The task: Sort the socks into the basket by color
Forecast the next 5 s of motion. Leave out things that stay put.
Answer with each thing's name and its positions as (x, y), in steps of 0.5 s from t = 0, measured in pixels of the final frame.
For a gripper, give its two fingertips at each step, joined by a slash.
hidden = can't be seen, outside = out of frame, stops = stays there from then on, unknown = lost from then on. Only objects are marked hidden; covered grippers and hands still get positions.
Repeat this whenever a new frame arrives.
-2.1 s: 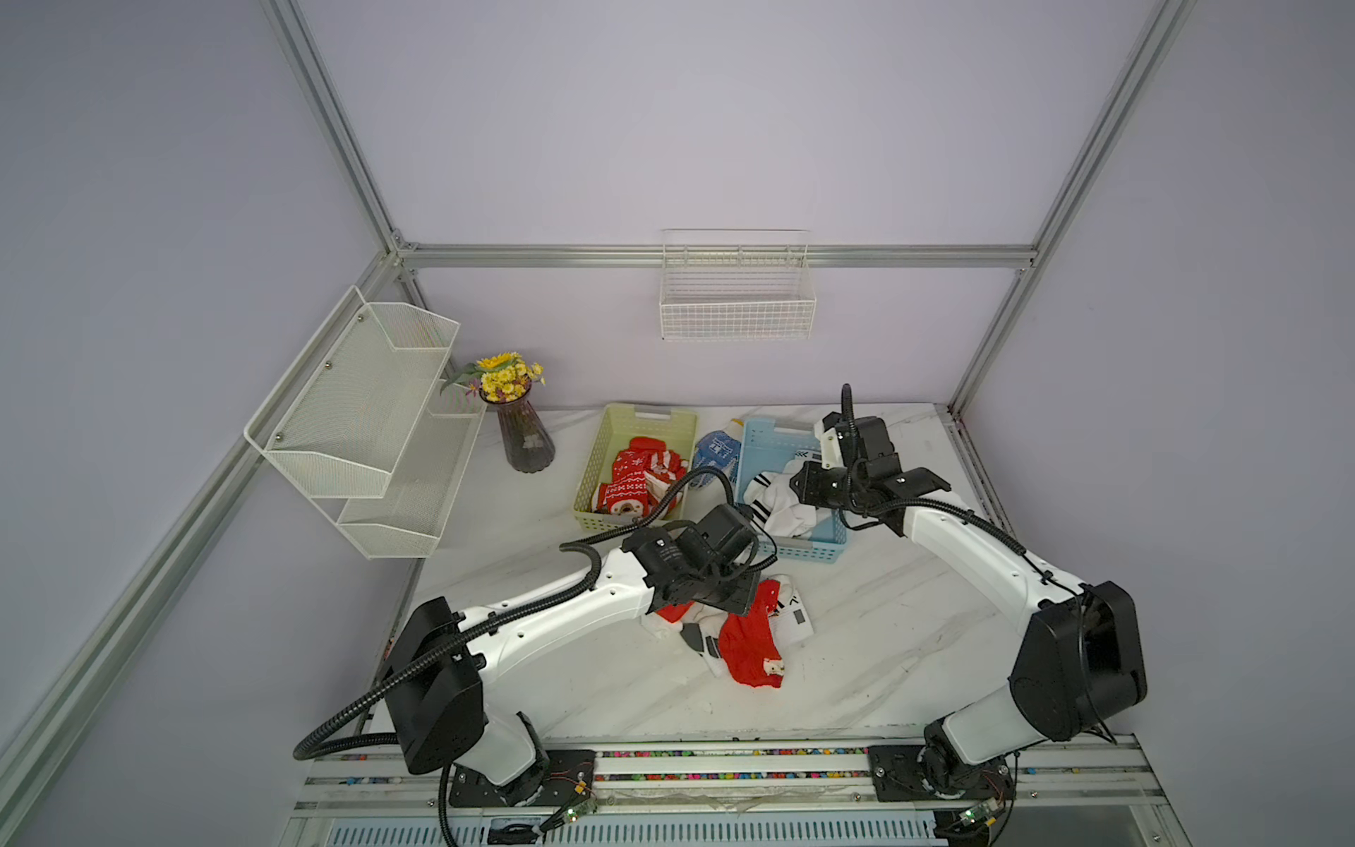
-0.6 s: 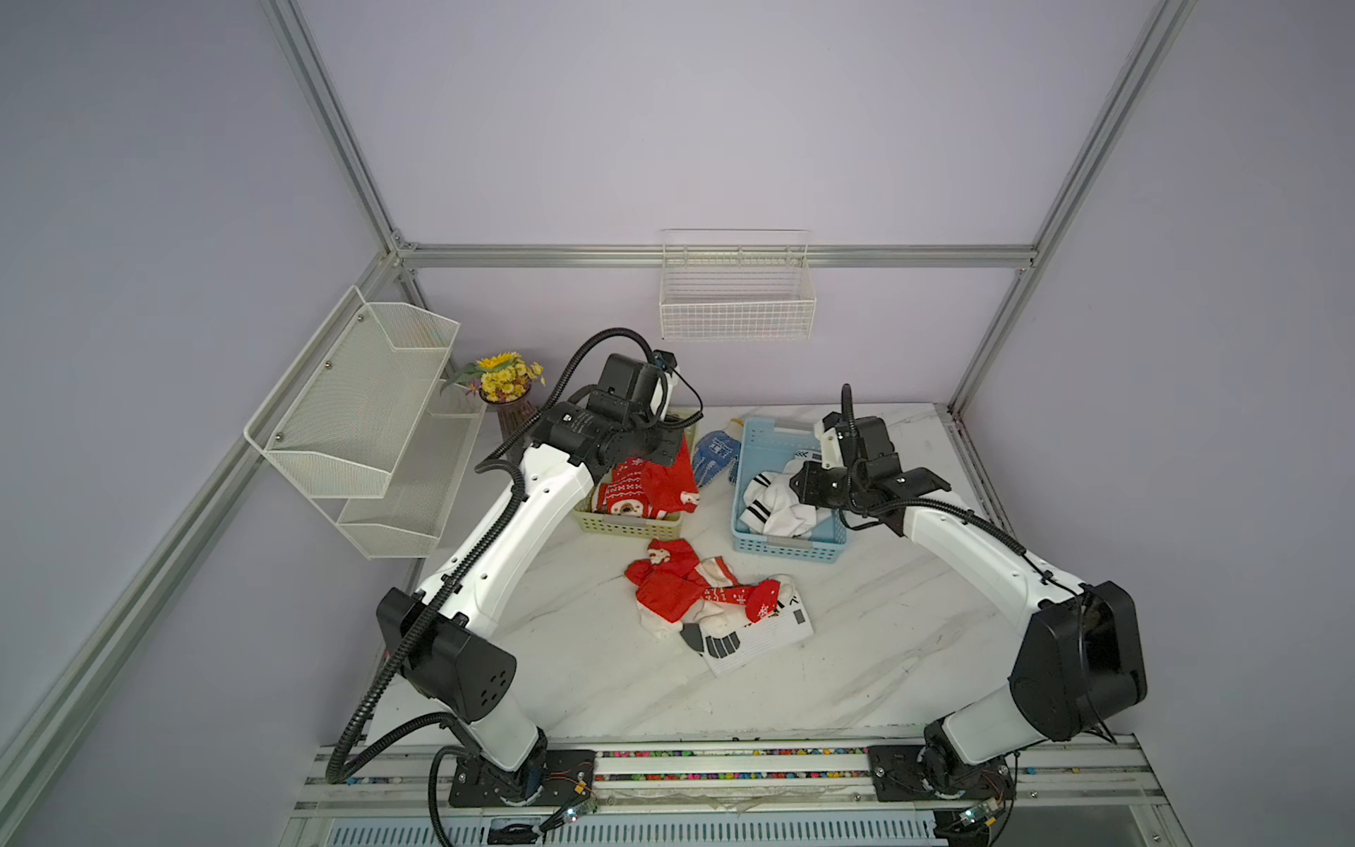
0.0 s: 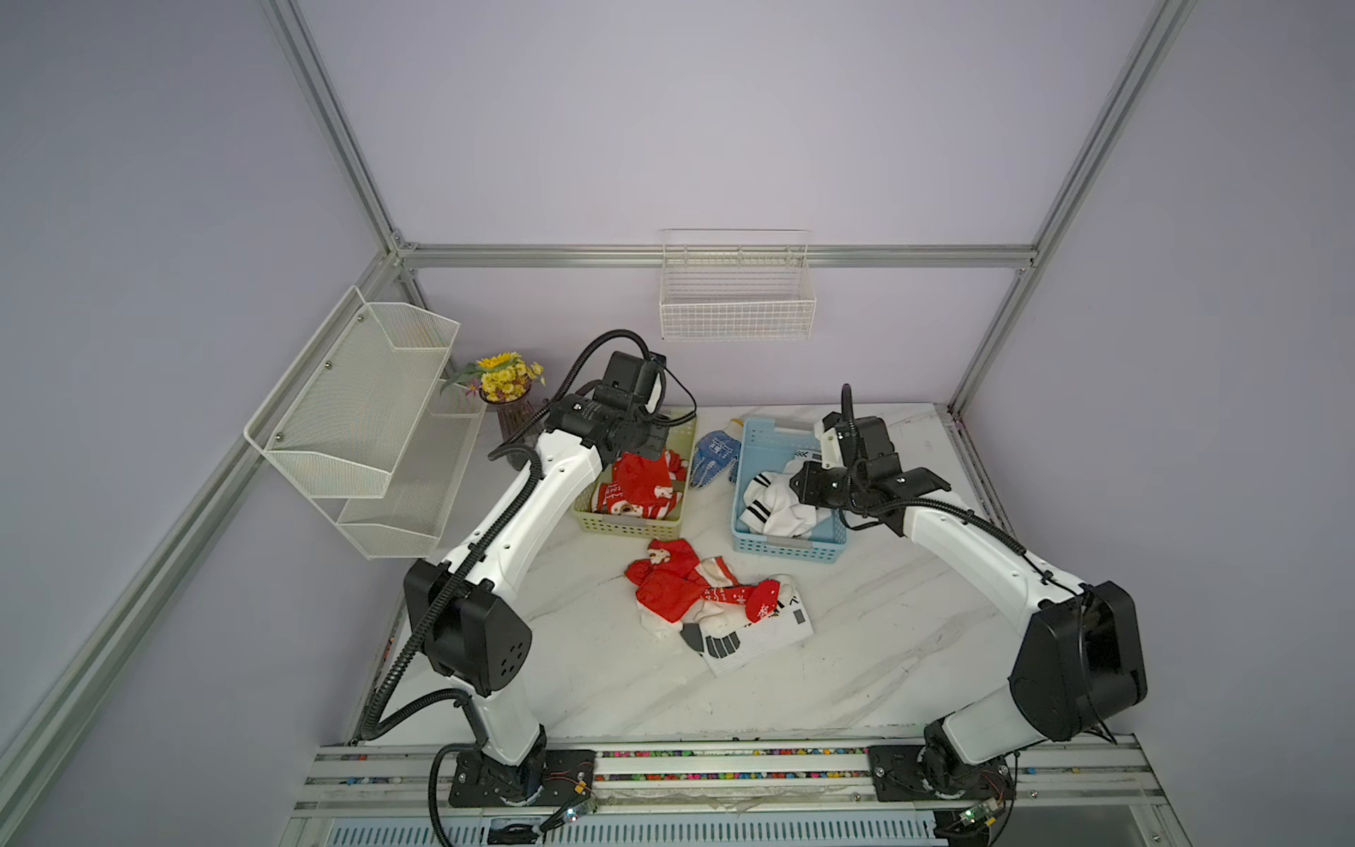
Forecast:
robot's left gripper: (646, 429)/(647, 430) (645, 441)/(646, 441) (650, 444)/(651, 444) (648, 460)/(649, 461) (648, 461)/(649, 462) (648, 444)/(648, 444) (643, 440)/(651, 442) (633, 436)/(656, 441) (633, 409)/(666, 413) (654, 443)/(693, 451) (694, 503)/(736, 514)

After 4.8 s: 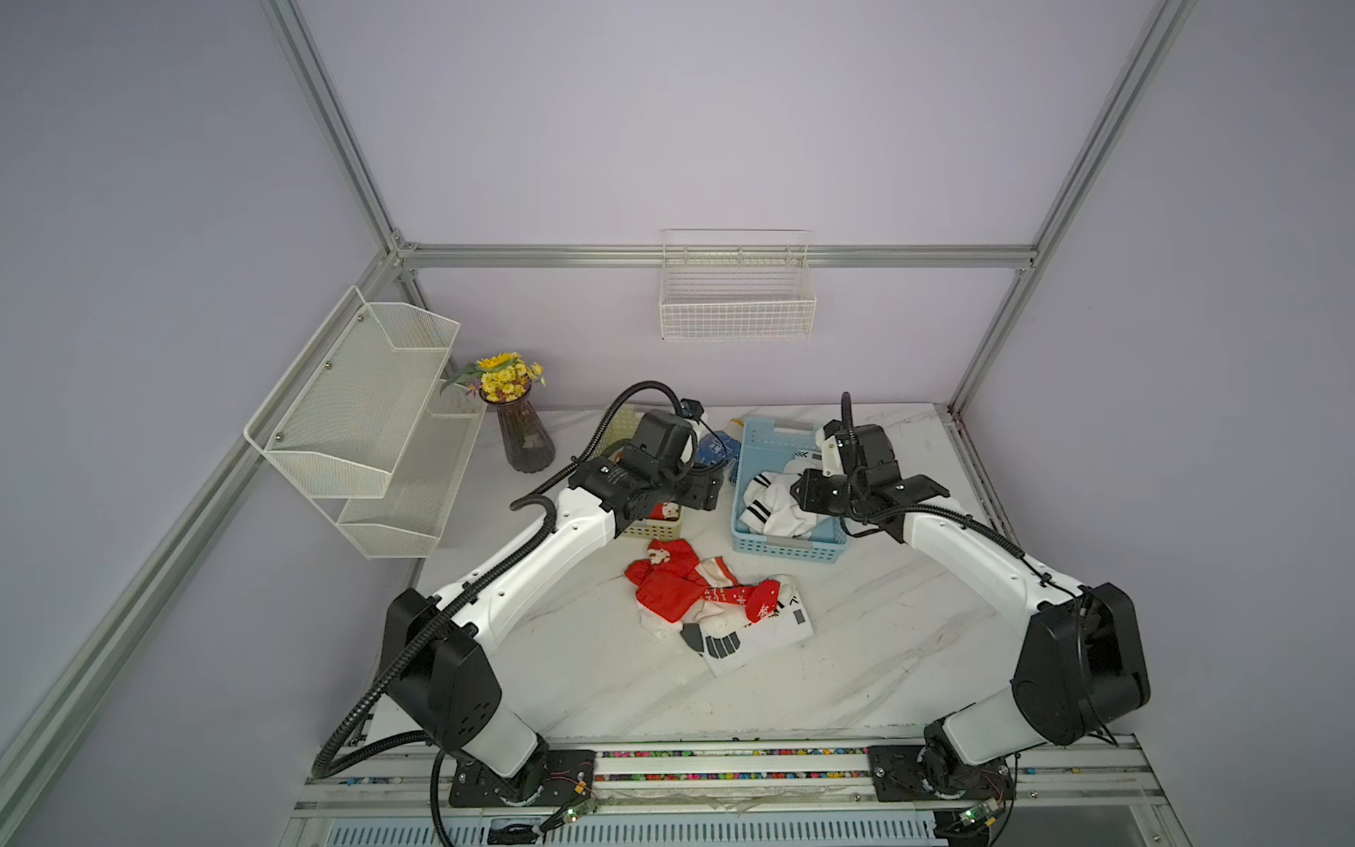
red sock with white pattern: (739, 593) (739, 593) (739, 593) (739, 593) (739, 593) (739, 593) (738, 591) (736, 589) (735, 587) (732, 577) (729, 565)
robot's left gripper: (681, 470)/(722, 481) (709, 543)/(751, 555) (730, 582)/(770, 594) (741, 590)/(773, 599) (749, 595)/(774, 602) (762, 597)/(772, 600) (768, 598)/(769, 599) (767, 597)/(768, 597) (762, 586)/(763, 587) (765, 551)/(766, 551) (753, 526)/(754, 526)
robot's right gripper: (790, 491)/(800, 493) (791, 492)/(801, 494) (791, 491)/(801, 493) (791, 493)/(802, 495) (792, 494)/(802, 495) (792, 494)/(802, 496) (804, 505)/(814, 507) (814, 528)/(825, 530) stops

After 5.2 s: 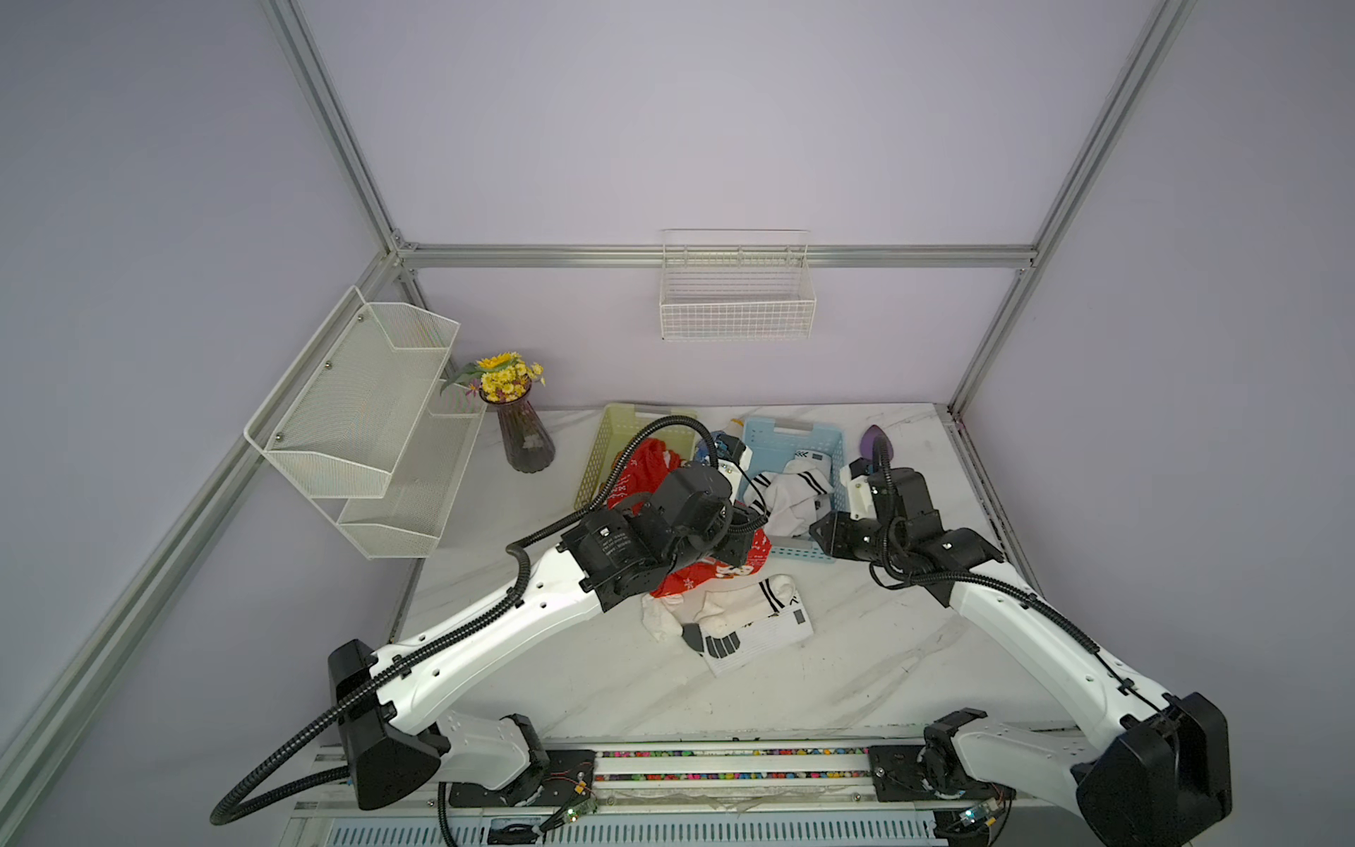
red sock with white pattern: (726, 559) (714, 534) (690, 512) (667, 490) (644, 468) (640, 473) stops
robot's left gripper: (749, 515)/(750, 516) (717, 480)/(718, 481) (676, 438)/(677, 438) (648, 417)/(649, 417) (644, 418)/(645, 419) (645, 429)/(646, 429) (645, 432)/(646, 432) (645, 437)/(646, 437) (642, 423)/(643, 423) (633, 432)/(634, 432) (625, 434)/(626, 434)
robot's right gripper: (809, 531)/(819, 532) (809, 530)/(819, 532) (806, 527)/(817, 529) (805, 521)/(816, 523) (804, 521)/(815, 523) (804, 522)/(814, 524) (799, 526)/(809, 527) (791, 519)/(801, 521) stops

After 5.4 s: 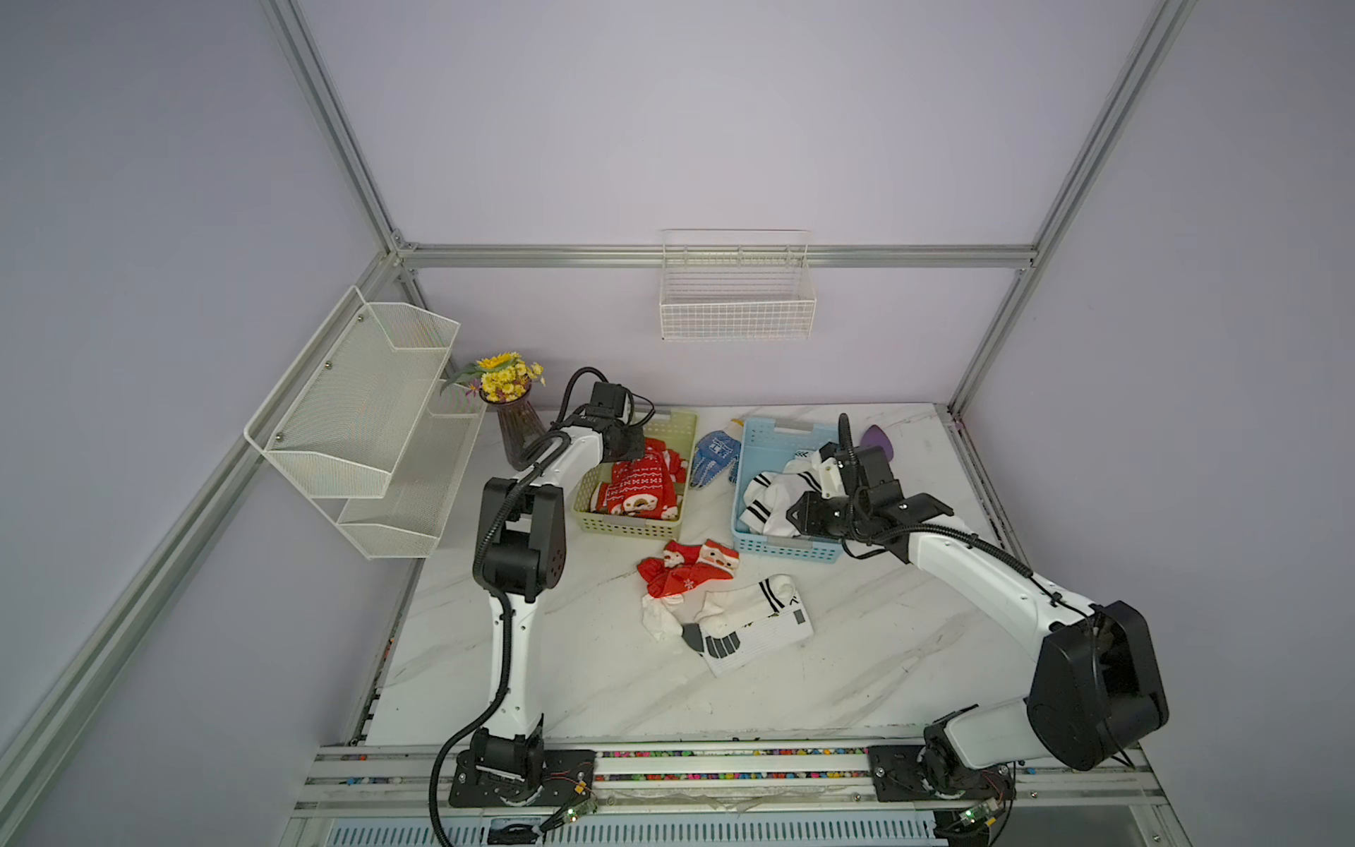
robot's left gripper: (630, 446)/(631, 446) (623, 439)/(633, 438) (613, 414)/(634, 411) (626, 424)/(647, 423) (638, 440)/(660, 440) (637, 453)/(660, 453) stops
robot's right gripper: (786, 516)/(796, 518) (785, 516)/(795, 518) (780, 517)/(792, 519) (778, 551)/(791, 553) (782, 592)/(797, 596) (774, 602)/(790, 607) (773, 605)/(789, 610) (768, 605)/(783, 610) (760, 601)/(773, 605) (757, 598)/(767, 601) (756, 596)/(760, 596)

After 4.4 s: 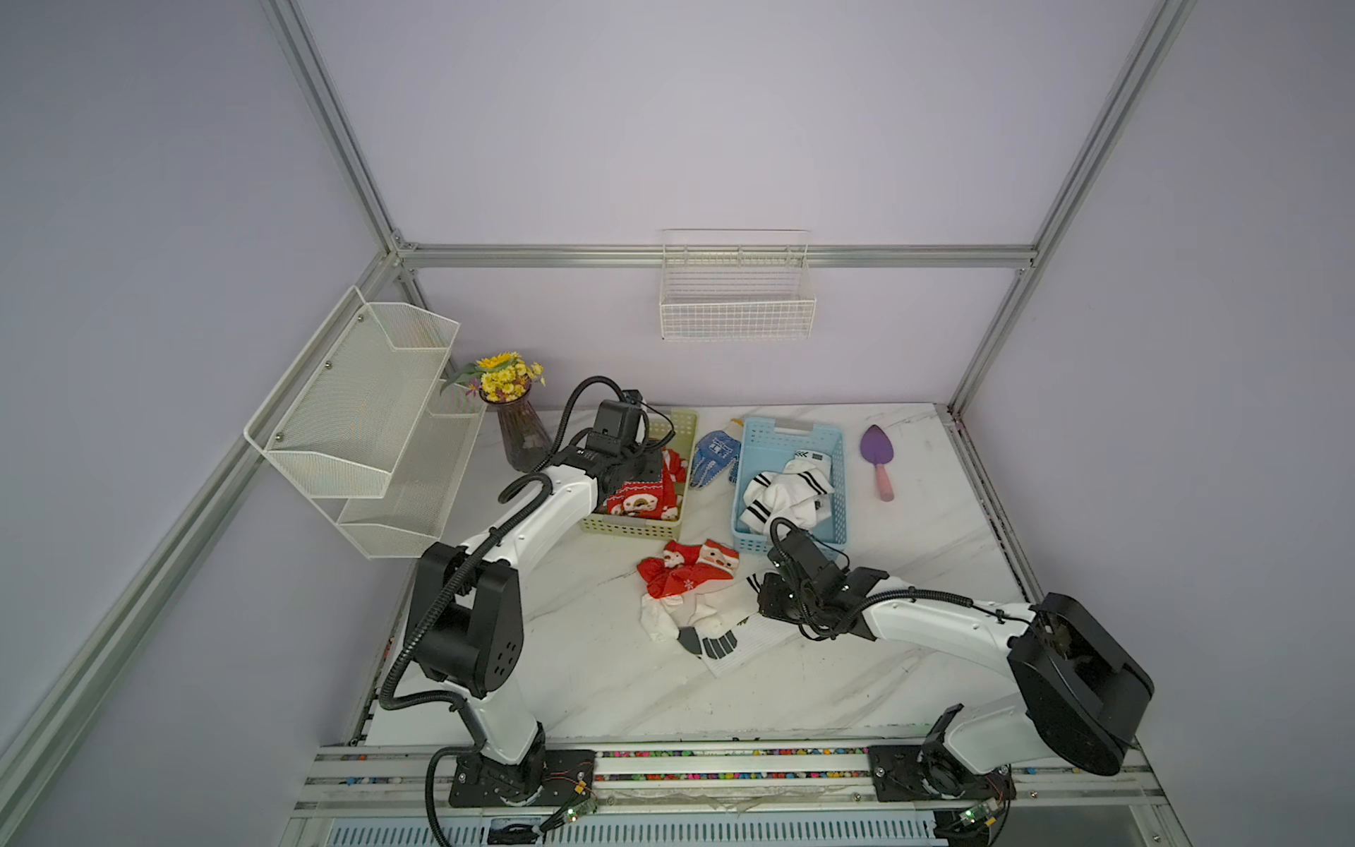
white sock with black stripes: (730, 601) (728, 599) (727, 598) (720, 589) (718, 580) (722, 569) (739, 543) (766, 504) (781, 490) stops
robot's right gripper: (758, 599)/(769, 602) (757, 596)/(761, 598) (750, 594)/(752, 595) (736, 573)/(737, 573) (733, 562)/(734, 562) (732, 540)/(734, 540) (736, 523)/(738, 523) (764, 488)/(765, 489) (779, 466)/(780, 467) stops

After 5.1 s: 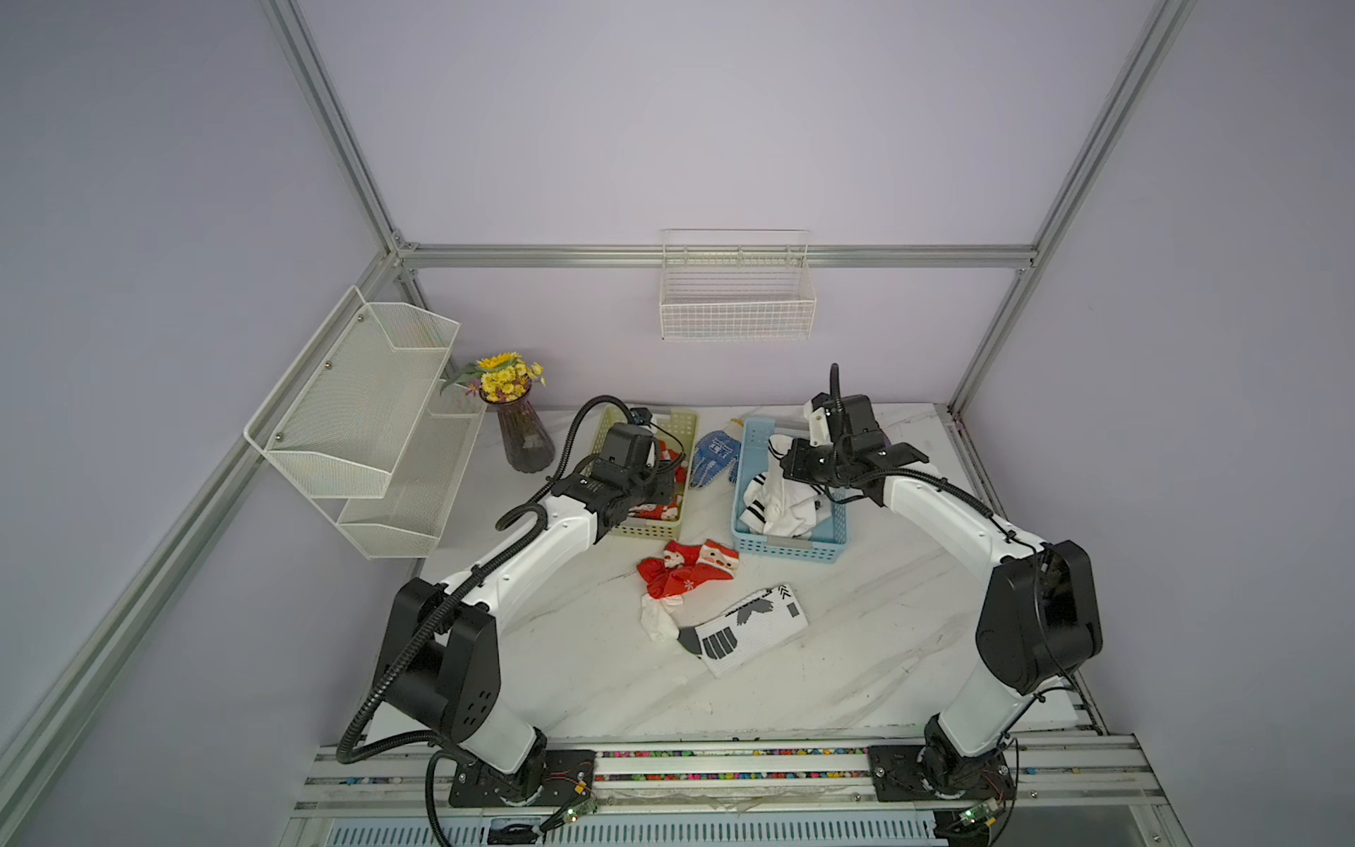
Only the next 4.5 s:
robot's left gripper: (650, 474)/(674, 474) (653, 476)/(676, 476) (654, 478)/(678, 478) (655, 480)/(679, 481) (654, 484)/(678, 485) (646, 481)/(672, 482) (637, 505)/(665, 507) (627, 560)/(656, 561) (632, 583)/(661, 583) (616, 584)/(646, 582)
robot's right gripper: (781, 463)/(782, 463) (798, 463)/(799, 463) (806, 465)/(808, 465) (808, 471)/(810, 471) (806, 471)/(816, 474) (809, 470)/(823, 474) (813, 472)/(827, 476) (785, 487)/(799, 489) (761, 499)/(777, 500) (708, 550)/(725, 548)

